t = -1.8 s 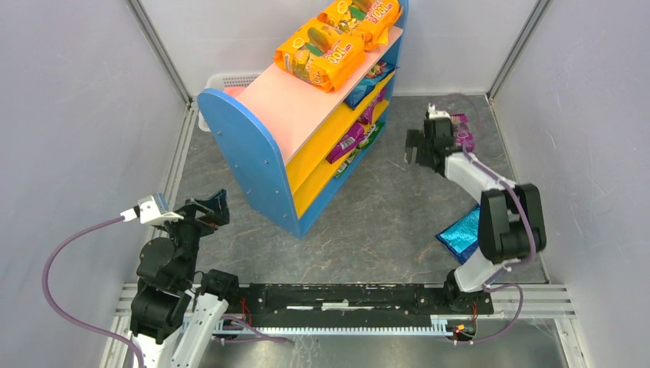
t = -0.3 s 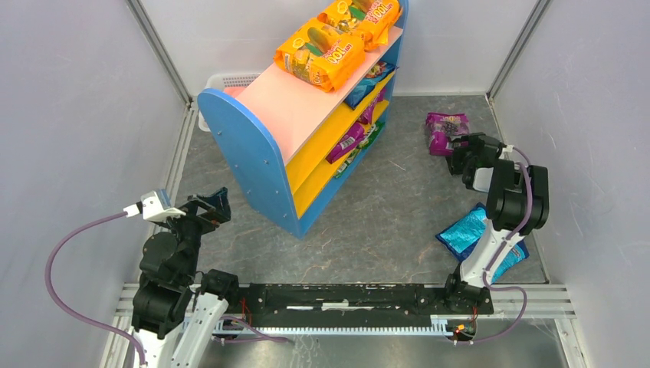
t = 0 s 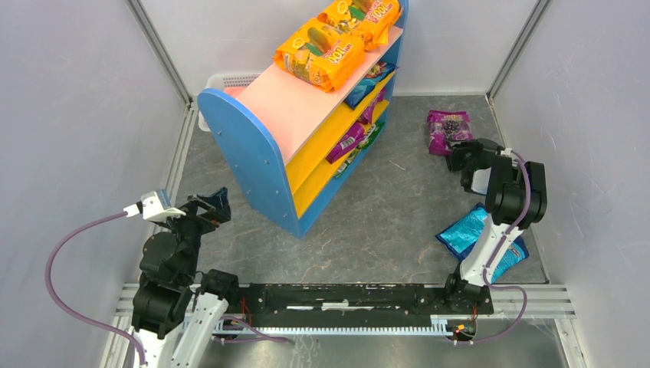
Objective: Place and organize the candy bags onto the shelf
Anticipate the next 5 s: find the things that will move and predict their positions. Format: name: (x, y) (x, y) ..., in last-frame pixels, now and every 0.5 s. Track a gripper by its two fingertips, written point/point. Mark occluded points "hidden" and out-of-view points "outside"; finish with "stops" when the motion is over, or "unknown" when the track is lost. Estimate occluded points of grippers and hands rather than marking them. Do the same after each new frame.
purple candy bag: (449, 132) (445, 147) (426, 172) (387, 197) (357, 206) (344, 195) (334, 184) (324, 188) (318, 182) stops
robot's right gripper: (447, 140)/(446, 153) (446, 148)/(446, 154) (427, 182)/(429, 185) (392, 208)/(394, 209) (362, 214)/(363, 214) (345, 204)/(346, 205) (342, 186)/(342, 186) (327, 191)/(328, 191) (316, 183)/(316, 183) (303, 182)/(306, 184) (306, 196)/(322, 200)

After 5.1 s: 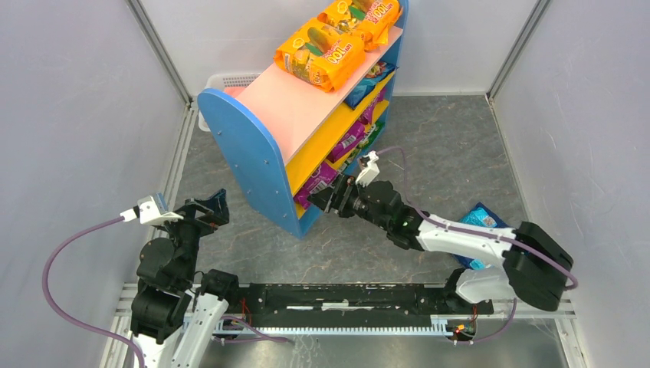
blue candy bag: (481, 242) (481, 242) (481, 242) (481, 242) (481, 242) (481, 242) (480, 241) (478, 239) (451, 227) (446, 226) (425, 218)
robot's right gripper: (308, 198)/(325, 201) (366, 202)/(394, 196) (337, 194)/(352, 189) (320, 180)/(333, 175) (343, 182)/(368, 173) (420, 198)/(453, 200) (470, 211)/(493, 232) (464, 208)/(486, 227) (400, 197)/(424, 203) (379, 183)/(405, 181) (462, 211)/(488, 228)

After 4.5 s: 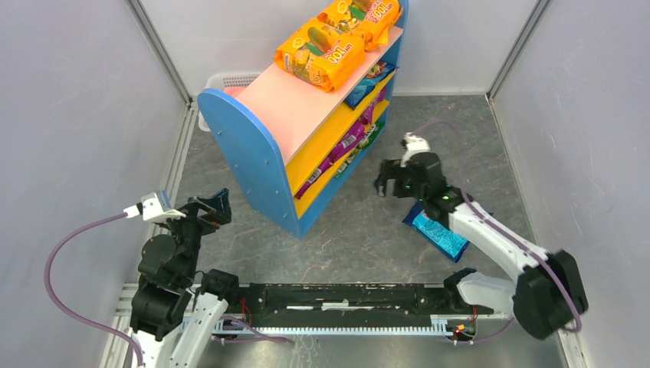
blue candy bag: (446, 226) (425, 218) (404, 210) (385, 203) (378, 200) (372, 196) (368, 193) (368, 191) (369, 190) (383, 198) (388, 204)
robot's right gripper: (377, 183)/(403, 181) (462, 210)/(488, 227) (424, 205)/(446, 216) (401, 199)/(423, 204) (404, 210)/(419, 220) (386, 206)/(397, 216) (382, 193)/(393, 204) (372, 184)/(381, 196) (383, 188)/(384, 189) (405, 192)/(405, 193) (405, 194)/(409, 197)

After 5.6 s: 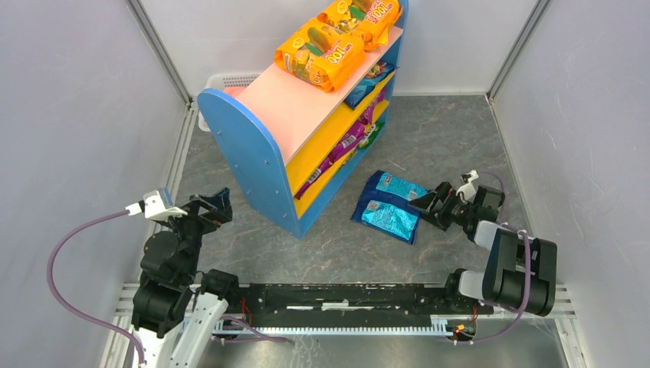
blue candy bag: (391, 206) (382, 203) (383, 199) (390, 189) (388, 153) (366, 137) (337, 140) (327, 139) (323, 135) stops
robot's right gripper: (409, 204)/(420, 217) (390, 212)/(394, 217) (396, 202)/(396, 202) (398, 184)/(398, 184) (399, 149)/(399, 149) (380, 122)/(380, 122) (344, 127)/(344, 127) (328, 134)/(328, 134) (323, 130)/(323, 130) (317, 127)/(323, 129) (334, 158)/(352, 154)

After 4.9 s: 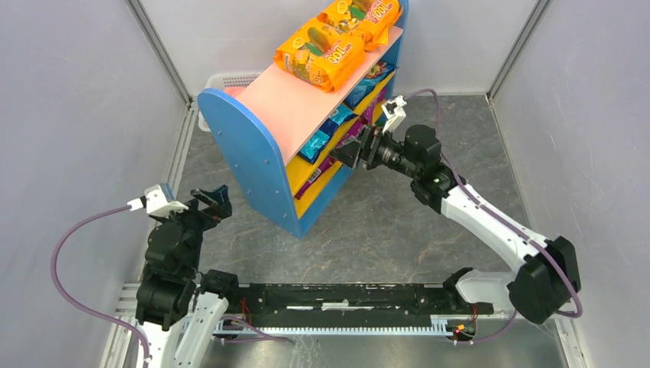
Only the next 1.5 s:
robot's left gripper: (196, 198)/(224, 185) (158, 184)/(187, 179) (116, 142)/(152, 162) (110, 145)/(147, 169)
robot's right gripper: (331, 152)/(347, 149) (388, 184)/(414, 170) (522, 174)/(566, 152) (517, 175)/(564, 154)

